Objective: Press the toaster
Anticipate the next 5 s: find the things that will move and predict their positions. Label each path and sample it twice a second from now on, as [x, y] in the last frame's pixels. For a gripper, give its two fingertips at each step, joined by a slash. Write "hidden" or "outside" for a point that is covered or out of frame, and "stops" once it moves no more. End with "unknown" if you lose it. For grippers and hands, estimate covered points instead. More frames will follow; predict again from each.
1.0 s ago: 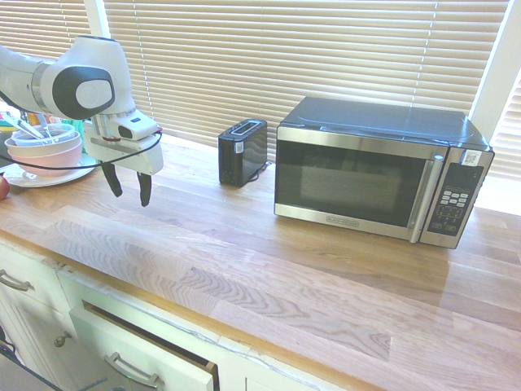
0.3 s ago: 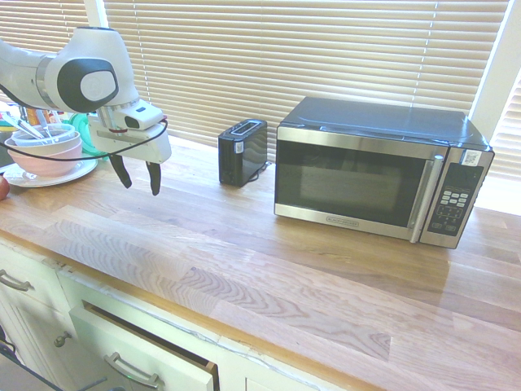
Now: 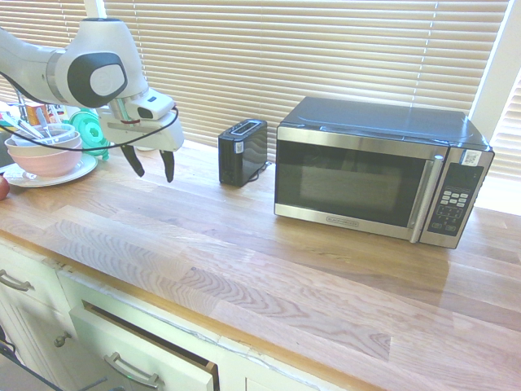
gripper: [172, 177]/[145, 172] [202, 152]/[176, 151] [224, 135]/[199, 136] [230, 134]/[205, 133] [235, 133]/[210, 131] [235, 131]/[210, 129] [231, 129]/[213, 128] [227, 129]/[219, 129] [226, 132]/[226, 132] [229, 137]/[229, 137] [230, 137]/[230, 137]

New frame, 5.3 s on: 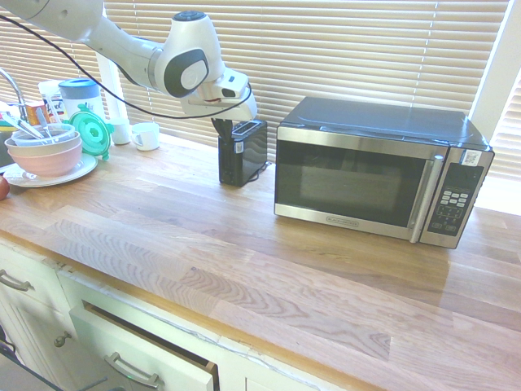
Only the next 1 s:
black toaster lever: [226, 147] [229, 152] [226, 161]
gripper: [229, 139]/[229, 139] [232, 145]/[232, 145] [230, 156]/[230, 156]

